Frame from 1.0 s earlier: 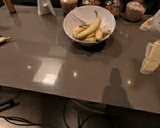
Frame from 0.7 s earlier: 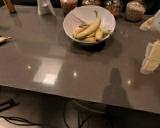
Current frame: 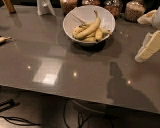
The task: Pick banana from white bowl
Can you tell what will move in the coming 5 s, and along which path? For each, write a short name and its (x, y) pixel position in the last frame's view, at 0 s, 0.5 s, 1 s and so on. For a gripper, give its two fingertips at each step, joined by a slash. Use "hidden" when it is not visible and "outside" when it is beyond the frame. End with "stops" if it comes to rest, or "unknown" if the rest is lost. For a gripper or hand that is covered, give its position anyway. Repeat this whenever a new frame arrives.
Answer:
robot gripper: (138, 59)/(138, 21) (128, 45)/(130, 14) (113, 33)/(114, 8) (111, 31)/(115, 5) (102, 29)/(113, 3) (98, 27)/(110, 5) (94, 25)/(107, 8) (91, 25)/(104, 12) (90, 26)/(101, 15) (89, 26)/(100, 17) (88, 26)/(98, 19)

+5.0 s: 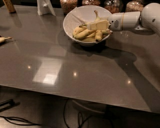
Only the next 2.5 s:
yellow banana: (90, 29) (90, 29) (90, 29) (90, 28) (93, 28) (95, 27)
robot gripper: (88, 26)/(98, 19) (89, 26)/(96, 21) (90, 24)/(95, 21) (92, 20)/(96, 18) (94, 18)/(98, 15) (96, 17)/(100, 14)

